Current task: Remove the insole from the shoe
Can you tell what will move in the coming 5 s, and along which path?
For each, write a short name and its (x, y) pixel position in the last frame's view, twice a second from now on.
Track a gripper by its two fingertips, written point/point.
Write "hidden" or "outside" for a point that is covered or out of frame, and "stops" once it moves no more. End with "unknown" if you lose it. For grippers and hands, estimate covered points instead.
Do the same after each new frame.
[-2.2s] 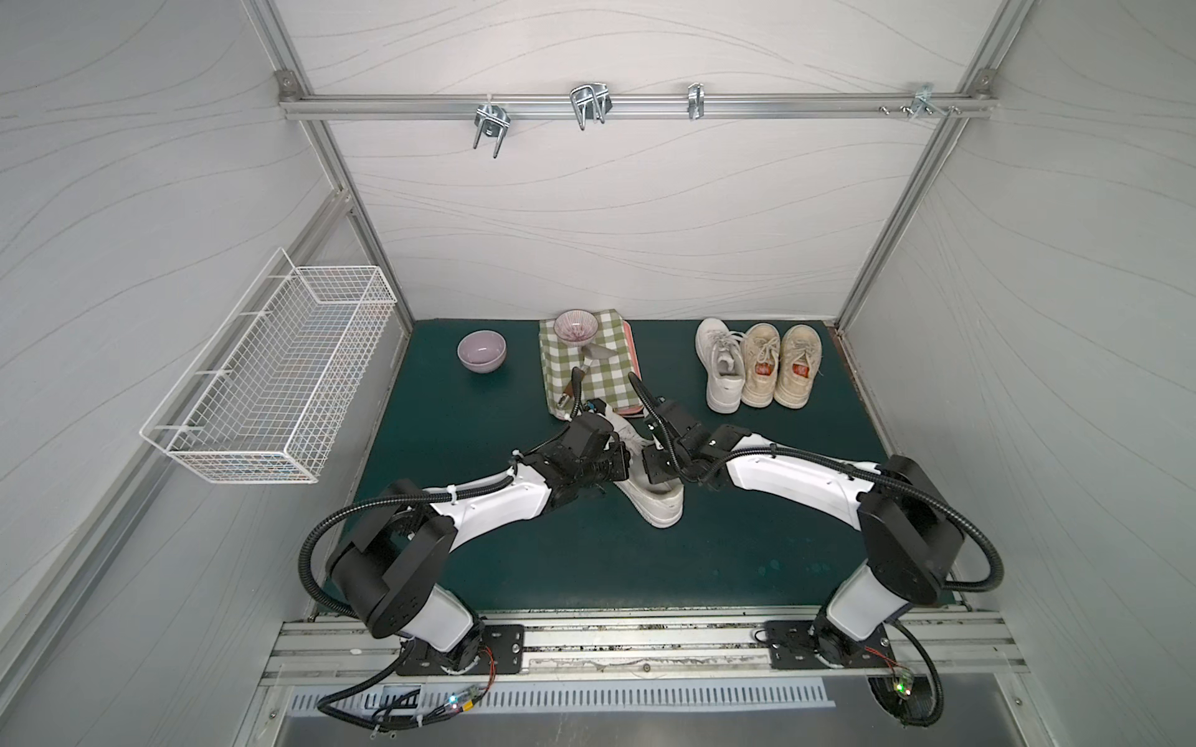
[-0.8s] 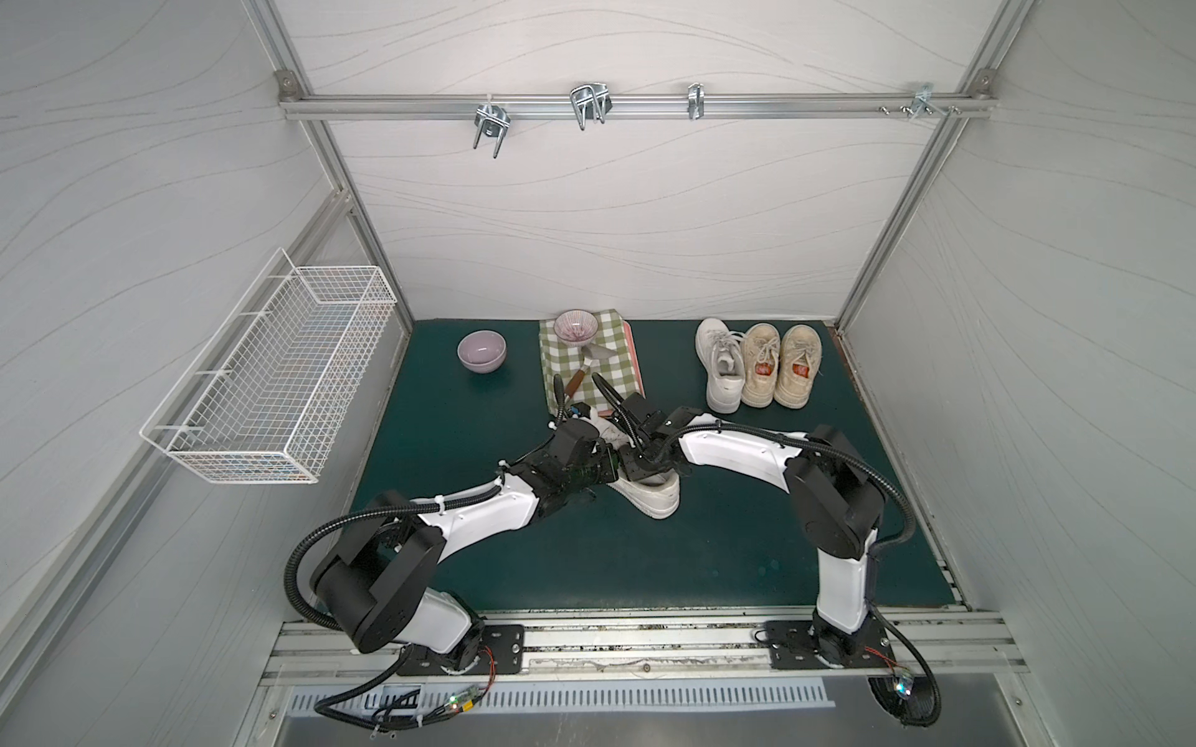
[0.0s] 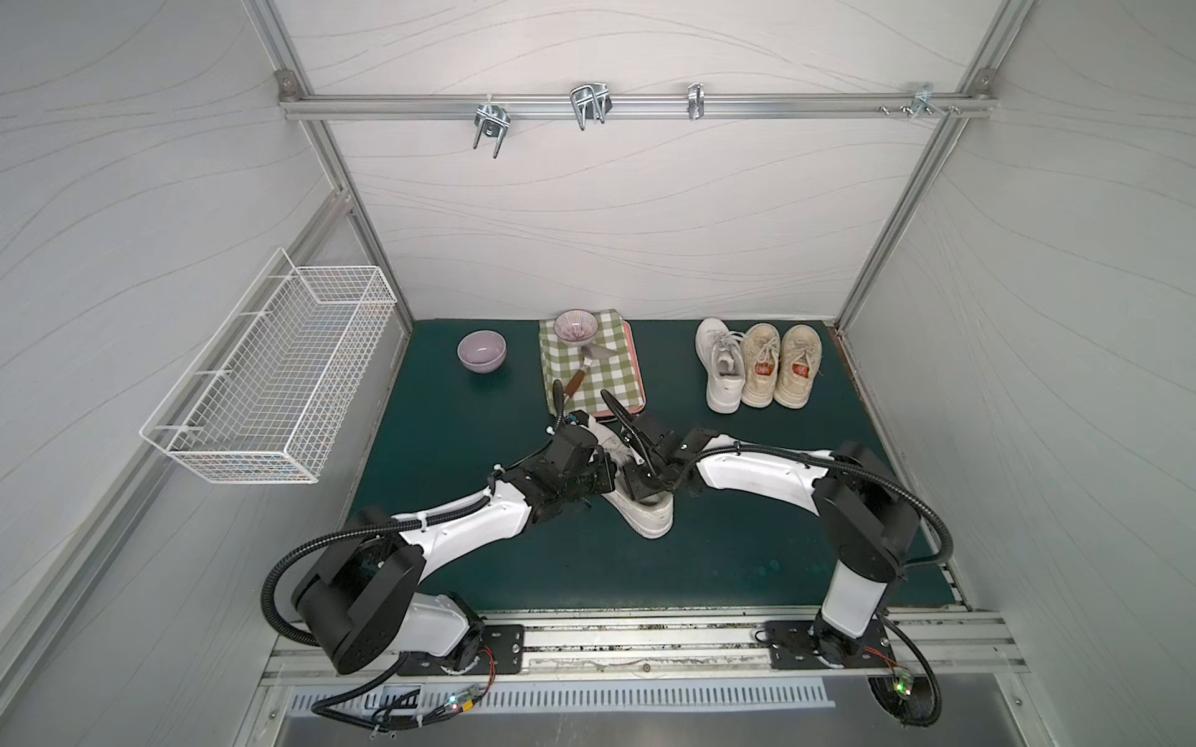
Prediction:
white sneaker: (630, 478) (630, 484) (631, 482) (633, 475) (636, 474) (636, 474) (607, 490) (543, 514) (514, 485) (493, 484) (480, 485)
white insole: (632, 482) (632, 486) (632, 481) (635, 474) (643, 473) (658, 462) (676, 448) (684, 450) (679, 470) (659, 492) (664, 498)
robot's left gripper: (609, 466)/(613, 466) (609, 468)/(613, 468) (609, 466)/(613, 466) (610, 462)/(614, 461) (619, 459)/(623, 459) (619, 459)/(623, 459) (596, 485)/(600, 485) (510, 496)/(515, 496) (501, 454)/(507, 454) (483, 459)/(487, 460) (468, 461)/(472, 463)
robot's right gripper: (636, 481)/(637, 481) (634, 484)/(635, 483) (635, 485)/(635, 485) (643, 485)/(644, 484) (649, 472)/(650, 472) (674, 466)/(674, 466) (703, 459)/(703, 459) (702, 461)/(703, 461) (697, 478)/(698, 478) (674, 502)/(674, 502) (671, 506)/(672, 506)

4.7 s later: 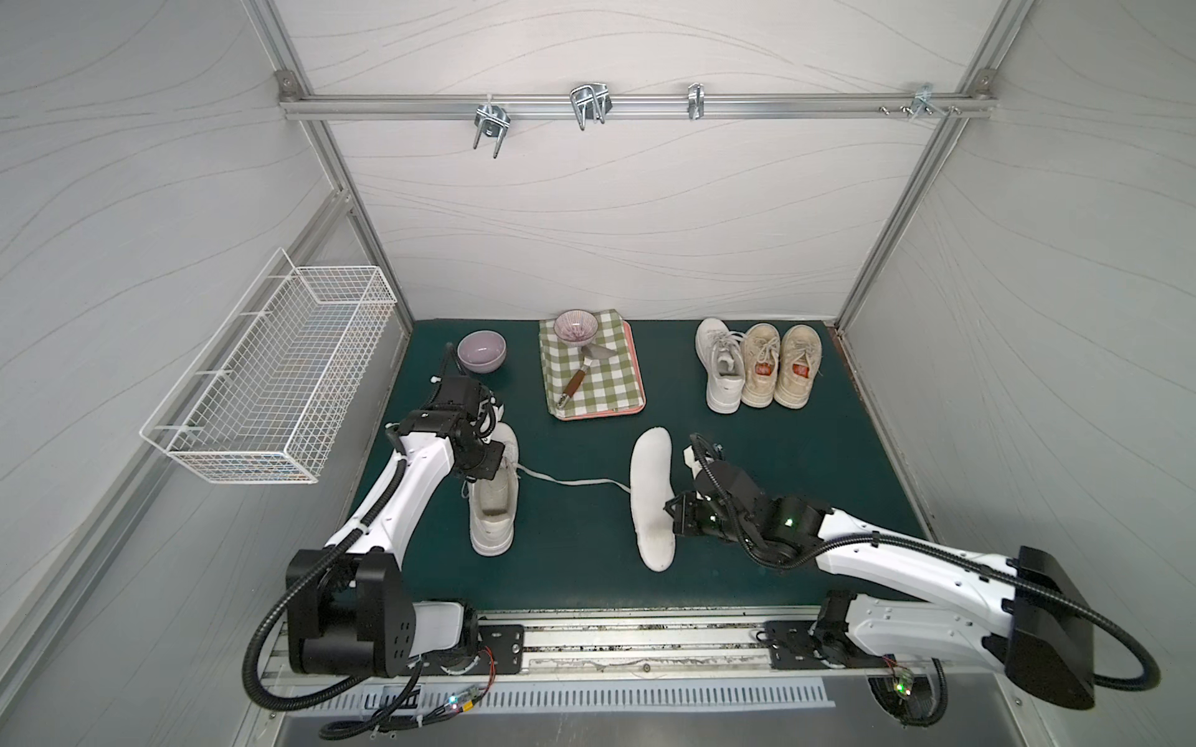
white sneaker: (493, 489) (469, 482) (454, 480) stops
white insole: (652, 497) (675, 499) (646, 515) (639, 515) stops
white sneaker: (721, 364) (721, 364) (721, 364) (721, 364) (721, 364) (721, 364) (721, 364) (721, 364) (719, 370) (713, 398) (709, 440)
robot's left gripper: (482, 463)/(486, 465) (452, 459)/(457, 460) (430, 459)/(446, 462) (405, 450)/(456, 455) (409, 419)/(468, 415) (473, 428)/(509, 404) (535, 448)/(579, 439) (532, 466)/(577, 462) stops
robot's right gripper: (667, 507)/(667, 507) (686, 507)/(686, 507) (661, 524)/(661, 525) (639, 520)/(654, 520) (678, 475)/(711, 478) (698, 373)/(723, 378) (701, 360)/(719, 363) (703, 366)/(718, 367) (712, 366)/(713, 367) (699, 397)/(701, 397) (700, 451)/(701, 451)

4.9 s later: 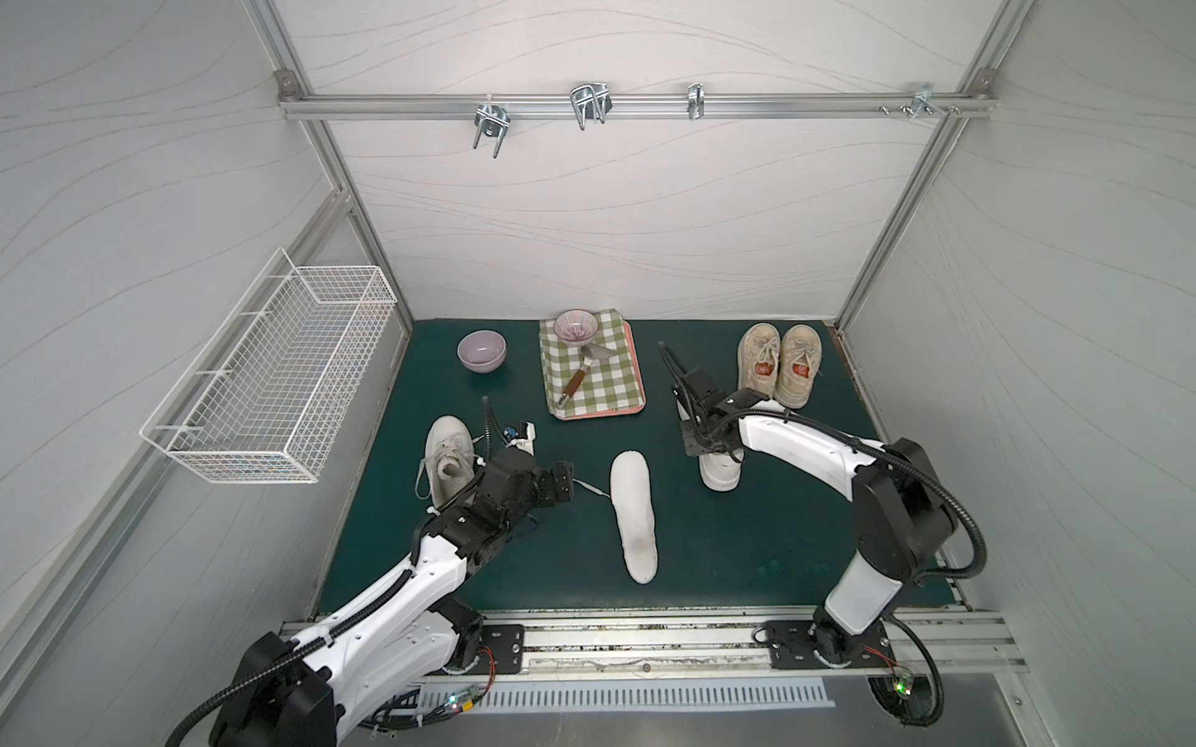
white sneaker: (710, 433) (706, 458) (708, 458) (706, 458) (701, 458) (701, 467) stops
robot's left gripper: (527, 467)/(572, 464) (550, 475)/(593, 471) (615, 457)/(657, 460) (667, 459)/(704, 467) (679, 456)/(693, 459) (679, 466)/(682, 467) (681, 470)/(684, 472) (682, 471)/(685, 473) (683, 472)/(686, 474) (675, 466)/(678, 468) (669, 464)/(672, 465)
robot's right gripper: (701, 440)/(703, 439) (688, 466)/(703, 463) (728, 448)/(749, 452) (727, 464)/(741, 469) (710, 469)/(718, 472) (717, 462)/(729, 464) (708, 474)/(715, 475) (701, 472)/(709, 472) (700, 469)/(704, 469) (716, 466)/(716, 466) (726, 459)/(726, 459)

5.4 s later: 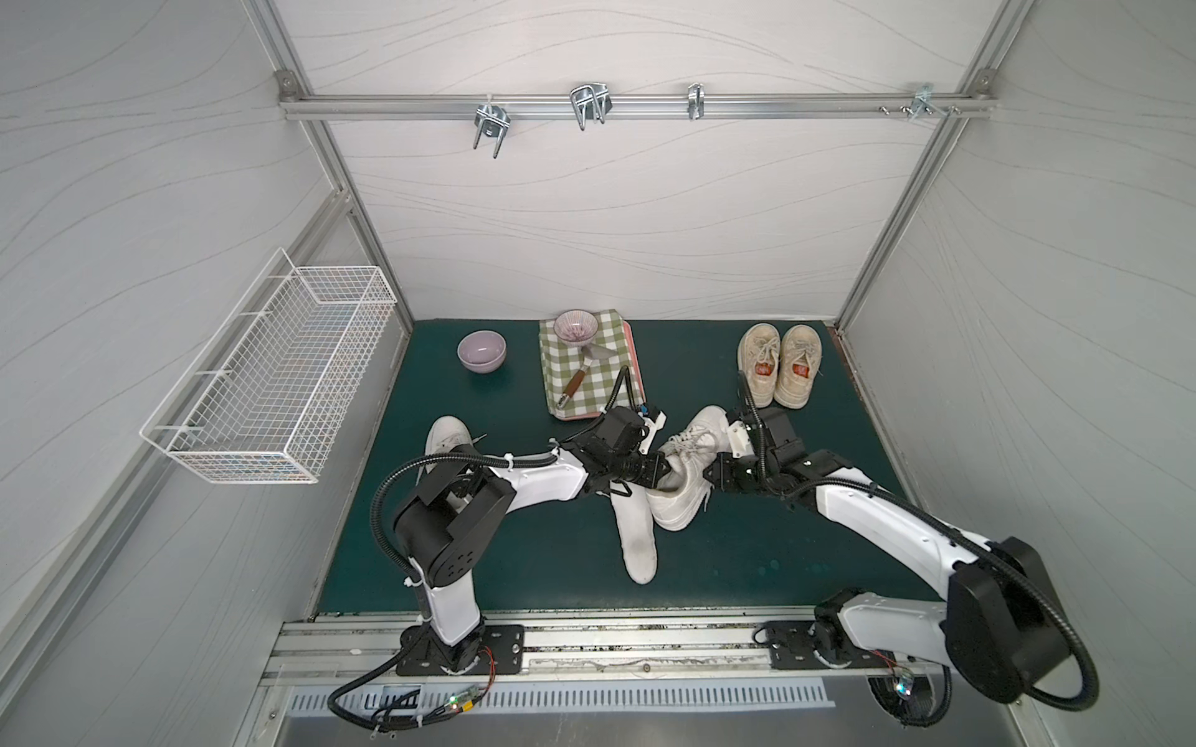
robot's right gripper: (703, 474)/(708, 474) (699, 478)/(708, 479) (700, 479)/(704, 479) (699, 479)/(708, 478) (696, 470)/(704, 469) (693, 470)/(700, 469) (690, 477)/(698, 475) (686, 474)/(692, 473) (705, 470)/(705, 470) (730, 464)/(730, 464) (732, 455)/(733, 455)

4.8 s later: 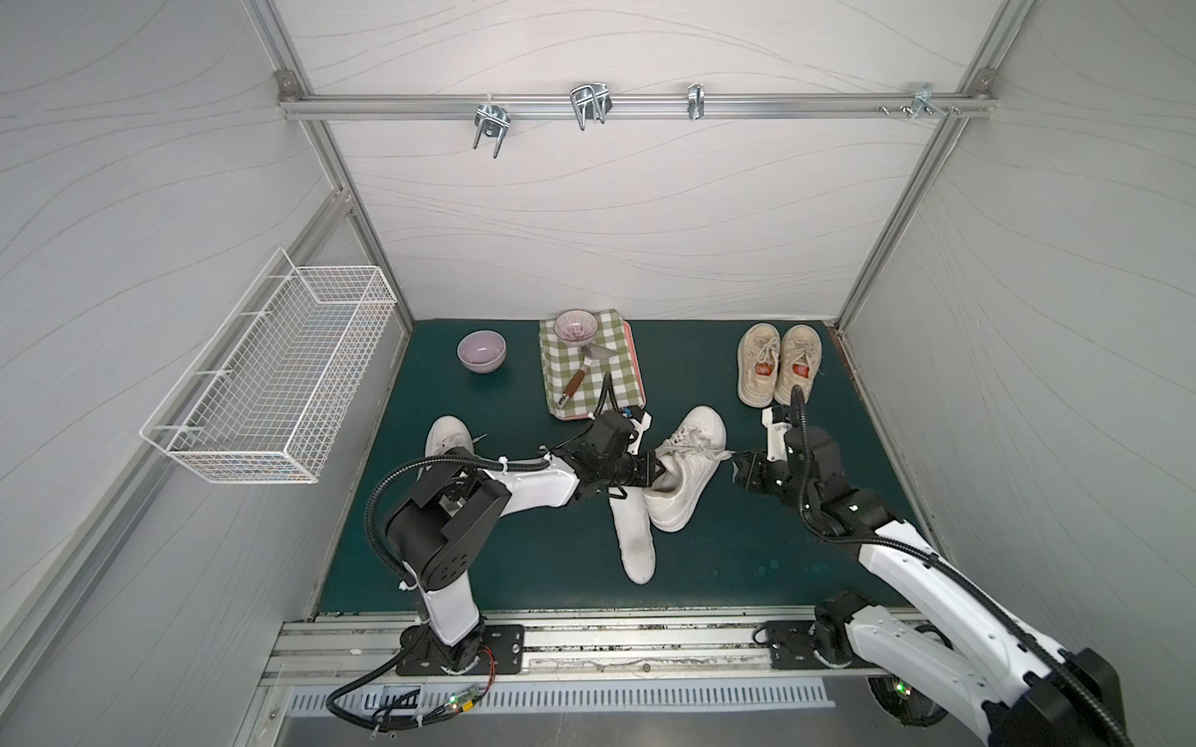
robot's right gripper: (736, 456)/(736, 456) (679, 476)/(679, 476) (679, 488)/(690, 483) (684, 480)/(698, 475) (680, 481)/(687, 478) (701, 470)/(702, 470) (756, 450)/(756, 450) (805, 431)/(806, 431) (783, 431)/(783, 432) (763, 426)/(790, 438) (707, 471)/(720, 470)

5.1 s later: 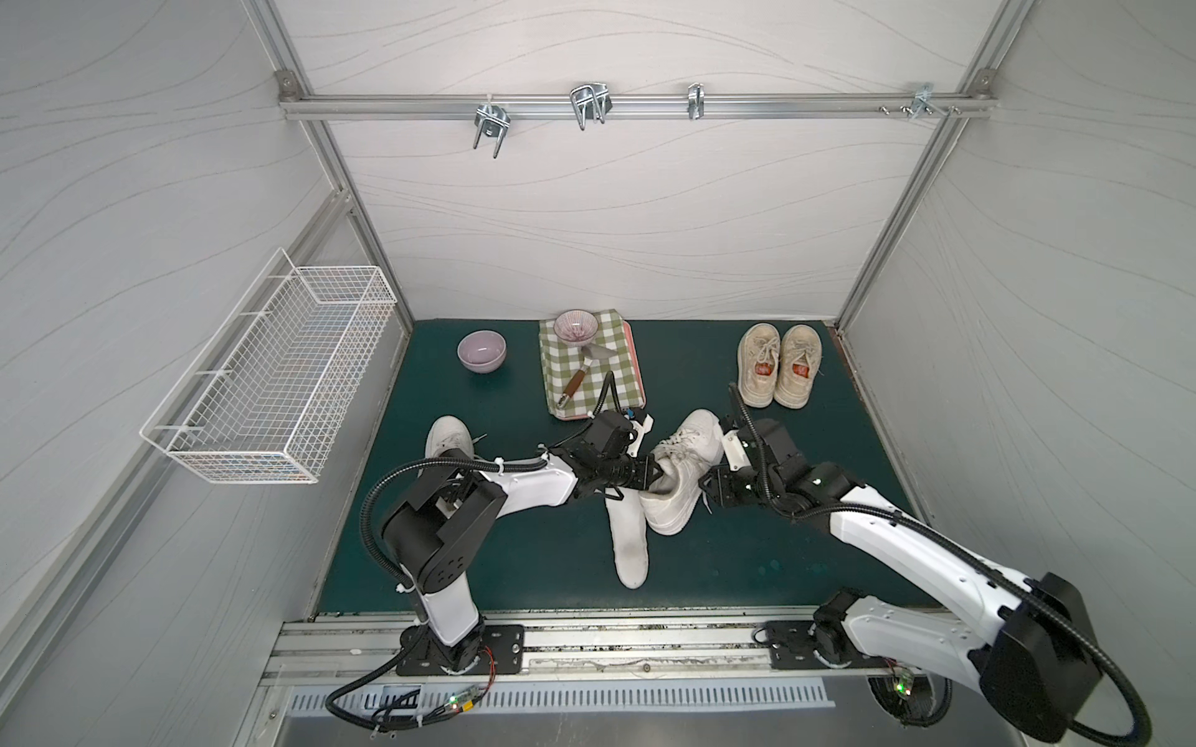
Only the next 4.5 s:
white sneaker: (682, 472) (682, 474) (684, 476) (684, 478) (685, 470) (685, 464) (677, 459) (678, 457) (673, 451) (663, 443)
robot's left gripper: (660, 472)/(663, 472) (662, 474)/(665, 475) (665, 477)/(668, 478) (665, 479)/(668, 479) (659, 469)/(662, 469) (662, 462)/(665, 462) (655, 460)/(658, 460) (660, 458)/(663, 458) (658, 457)/(661, 456) (639, 445)/(642, 444)
robot's right gripper: (700, 483)/(712, 481) (692, 476)/(702, 475) (691, 470)/(703, 469) (689, 469)/(692, 468) (710, 464)/(711, 464) (728, 459)/(729, 459) (690, 485)/(692, 485) (687, 489)/(694, 488) (695, 482)/(696, 482) (734, 475)/(734, 475)

